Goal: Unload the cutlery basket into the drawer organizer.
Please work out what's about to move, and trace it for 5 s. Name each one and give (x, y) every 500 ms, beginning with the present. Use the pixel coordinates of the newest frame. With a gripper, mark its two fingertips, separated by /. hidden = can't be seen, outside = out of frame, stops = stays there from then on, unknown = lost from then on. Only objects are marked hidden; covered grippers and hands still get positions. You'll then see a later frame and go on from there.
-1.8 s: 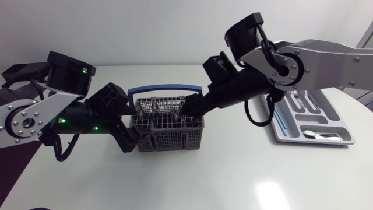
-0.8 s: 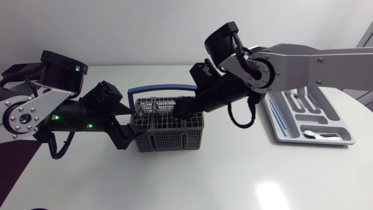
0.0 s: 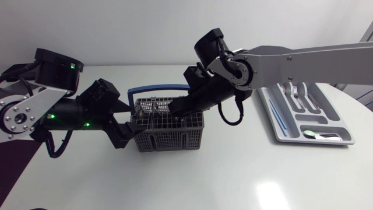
metal spoon: (175, 121) (175, 121) (175, 121) (175, 121) (176, 121) (176, 121) (176, 120) (174, 118) (176, 115) (179, 111) (180, 109)
metal spoon: (175, 122) (175, 122) (175, 122) (175, 122) (176, 122) (176, 122) (176, 122) (174, 119) (176, 116) (178, 113) (180, 111)
robot's right gripper: (171, 116)/(183, 114) (173, 117)/(182, 114) (172, 115)/(180, 113) (170, 117)/(176, 116) (170, 117)/(177, 116) (172, 117)/(177, 116) (174, 116)/(175, 116) (173, 112)/(173, 112) (174, 109)/(175, 109) (181, 104)/(181, 104) (181, 102)/(182, 102)

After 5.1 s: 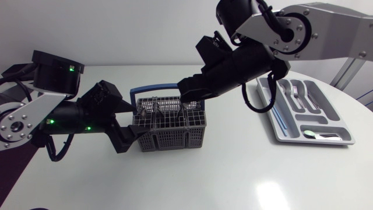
metal spoon: (180, 109) (181, 107) (186, 100) (205, 96) (262, 99) (313, 108) (337, 125) (334, 133) (330, 136) (328, 137) (326, 137)
metal spoon: (180, 111) (182, 128) (196, 193) hidden hidden hidden hidden hidden hidden hidden hidden
robot's left gripper: (136, 113)/(150, 136) (136, 113)/(150, 136) (136, 115)/(150, 138) (138, 116)/(152, 140) (148, 126)/(159, 154) (161, 142)/(168, 174) (178, 157)/(182, 191) (188, 168)/(190, 203) (194, 177)/outside (203, 190)/outside (212, 205)/outside
robot's right gripper: (181, 102)/(182, 102) (181, 101)/(182, 101) (184, 93)/(185, 92) (206, 84)/(206, 84) (265, 93)/(266, 93) (315, 102)/(316, 102) (344, 121)/(344, 121) (340, 133)/(340, 133) (321, 137)/(337, 133) (314, 134)/(338, 130) (314, 128)/(340, 123)

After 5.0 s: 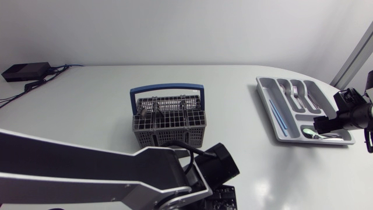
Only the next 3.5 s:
metal spoon: hidden hidden hidden hidden hidden (217, 196) (226, 161) (238, 125)
robot's left gripper: (212, 205)/outside outside outside outside outside (211, 188)/outside (217, 155)/(230, 181) (227, 119)/(247, 138)
robot's right gripper: (314, 128)/(340, 123) (306, 126)/(333, 121) (306, 125)/(333, 119) (302, 127)/(329, 120) (298, 132)/(324, 125) (288, 134)/(313, 127) (271, 140)/(290, 135) (262, 143)/(278, 139)

